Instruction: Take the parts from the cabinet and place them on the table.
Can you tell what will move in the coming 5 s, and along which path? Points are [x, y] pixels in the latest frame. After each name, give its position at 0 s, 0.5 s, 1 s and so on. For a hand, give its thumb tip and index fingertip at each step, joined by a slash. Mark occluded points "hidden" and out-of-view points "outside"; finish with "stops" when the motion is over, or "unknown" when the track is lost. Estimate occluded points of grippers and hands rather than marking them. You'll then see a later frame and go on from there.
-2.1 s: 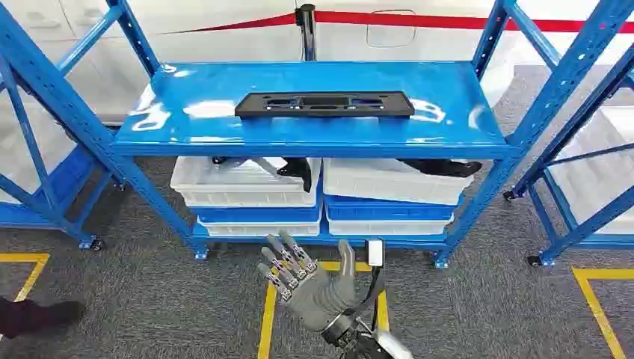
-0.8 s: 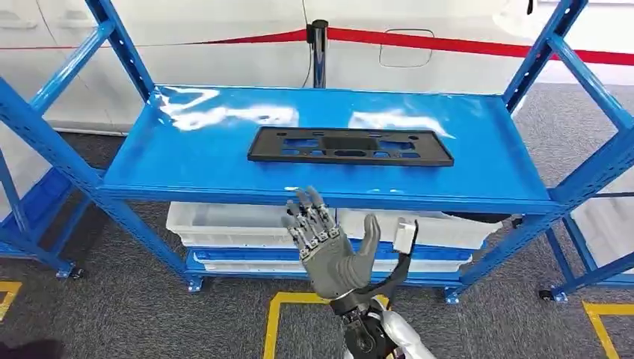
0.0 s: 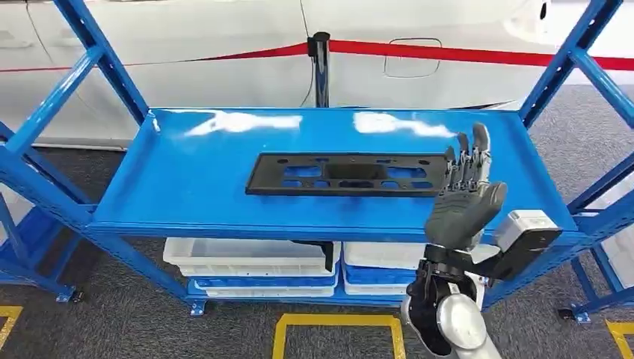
black plastic license plate holder: [355, 175] [357, 193] [358, 214] [359, 232] [350, 233] [355, 233] stops
right robot hand: [501, 184]/[479, 124] [369, 190]/[417, 119] [327, 210]/[374, 138] [325, 242]/[335, 169] [345, 272]/[316, 211] [339, 277]/[326, 198] [324, 288]/[311, 209] [313, 287]/[305, 215] [309, 284]/[305, 217] [312, 277]/[313, 213] [323, 266]/[315, 210]

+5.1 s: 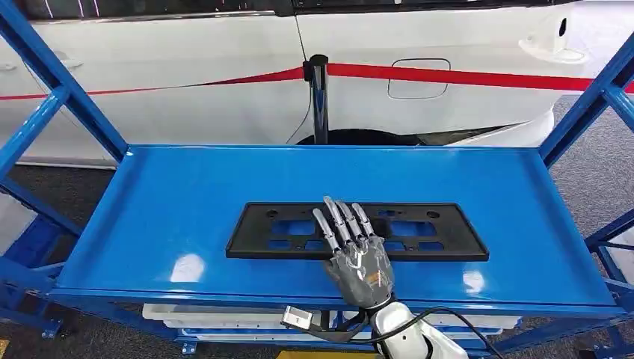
black plastic license plate holder: [357, 231] [356, 229] [356, 231] [356, 231] [356, 230] [357, 230] [399, 192] [468, 128] [515, 84] [475, 119] [473, 124]
right robot hand: [326, 264]/[315, 209] [326, 262]/[313, 209] [325, 262]/[316, 205] [330, 258]/[316, 202] [337, 251]/[319, 211] [341, 248]/[326, 226] [386, 218]/[382, 206] [459, 169]/[470, 162] [519, 135]/[530, 137] [526, 162]/[480, 186] [515, 166]/[473, 191]

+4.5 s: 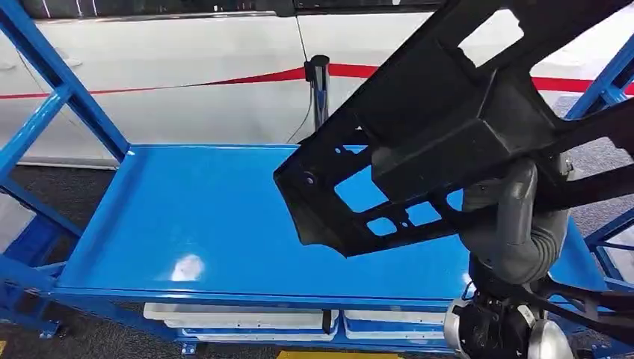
black plastic license plate holder: [475, 119] [473, 124] [470, 129] [468, 134] [461, 132] [446, 142] [436, 152] [434, 159] stops
right robot hand: [526, 162]/[480, 186] [515, 166]/[473, 191] [504, 170]/[465, 195] [493, 175]/[457, 199] [474, 177]/[448, 201] [459, 183]/[436, 212] [453, 192]/[424, 220] [455, 198]/[421, 227] stops
standing person's right hand: outside outside outside outside outside outside [52, 154]/[69, 160] [89, 138]/[105, 144] [151, 116]/[165, 122] [214, 97]/[225, 103] [262, 94]/[272, 100]

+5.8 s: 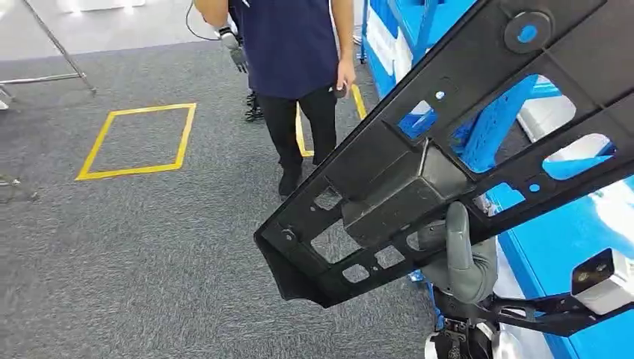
black plastic license plate holder: [436, 167] [445, 167] [454, 168] [464, 169] [470, 171] [472, 171] [476, 170] [477, 169] [481, 169] [482, 169] [495, 172]
right robot hand: [457, 203]/[420, 233] [466, 202]/[427, 233] [475, 201]/[433, 233] [483, 200]/[440, 233] [491, 202]/[444, 234] [492, 203]/[445, 235] [498, 204]/[446, 235] [500, 202]/[445, 234] [505, 203]/[447, 236] [506, 203]/[446, 235] [518, 205]/[454, 237]
standing person's right hand: [339, 88]/[347, 96] [406, 106]/[412, 115] [473, 124]/[477, 134] [540, 142]/[542, 153] [605, 181]/[594, 185] outside outside outside outside outside outside

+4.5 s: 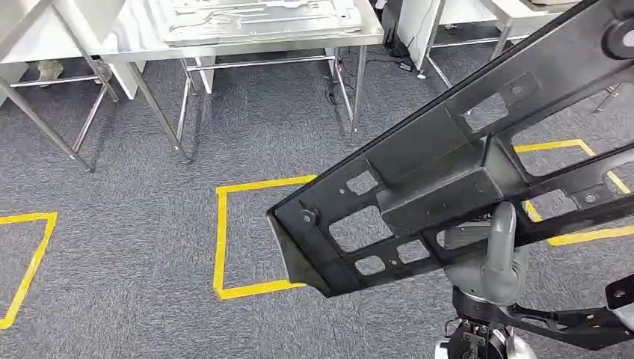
black plastic license plate holder: [482, 169] [495, 172] [506, 172] [514, 173] [519, 175] [521, 177] [525, 179] [526, 180] [502, 177] [471, 173] [427, 179]
right robot hand: [506, 203]/[446, 235] [518, 205]/[454, 237] [532, 210]/[460, 238] [541, 213]/[465, 241] [547, 216]/[468, 244] [552, 219]/[470, 245] [554, 220]/[472, 247] [554, 221]/[475, 247] [526, 210]/[469, 242] [493, 205]/[452, 237] [436, 207]/[413, 238]
white-shirted person's left hand: outside outside outside outside outside outside outside [463, 2]/[465, 7] [463, 3]/[466, 8] [479, 15]/[482, 21] [521, 27]/[524, 34]
black-shirted person's hand: outside outside outside outside outside outside outside outside outside [383, 21]/[393, 24] [414, 31]/[424, 34]

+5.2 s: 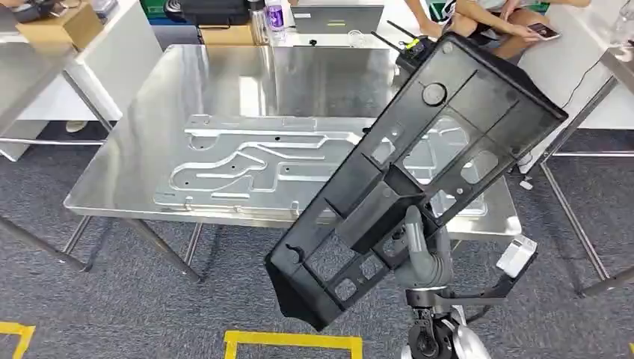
black plastic license plate holder: [409, 181] [427, 176] [504, 135] [545, 126] [537, 155] [458, 186] [409, 205] [396, 201] [373, 189] [347, 176] [345, 160]
right robot hand: [413, 207]/[397, 238] [426, 209]/[406, 238] [499, 165]/[501, 176] [534, 150]/[540, 142] [518, 172]/[506, 155] [449, 193]/[433, 172] [417, 213]/[422, 178] [429, 207]/[433, 186] [492, 190]/[468, 135] [567, 172]/[510, 68] [629, 278]/[615, 96]
white-shirted person's left hand: [538, 32]/[541, 39] [554, 46]/[557, 53] [564, 57]/[567, 64] [574, 65]/[577, 73] [583, 66]/[586, 74] [585, 66]/[589, 74] [584, 68]/[587, 75] [582, 72]/[584, 79] [571, 74]/[572, 82] [559, 75]/[559, 84] [550, 68]/[551, 76]
white-shirted person's right hand: [501, 13]/[503, 20] [515, 23]/[517, 30] outside outside [540, 41]/[544, 49] [541, 41]/[545, 49] [540, 41]/[543, 49] [537, 45]/[539, 53] [527, 45]/[530, 53] [516, 44]/[518, 53] [508, 39]/[510, 47]
black-shirted person's hand: [426, 35]/[437, 39] [438, 46]/[448, 50] [450, 58]/[461, 62] [460, 66]/[472, 70] [465, 67]/[477, 72] [467, 68]/[480, 72] [467, 68]/[480, 73] [463, 71]/[475, 76] [452, 71]/[463, 76] [438, 70]/[450, 75] [431, 63]/[443, 68]

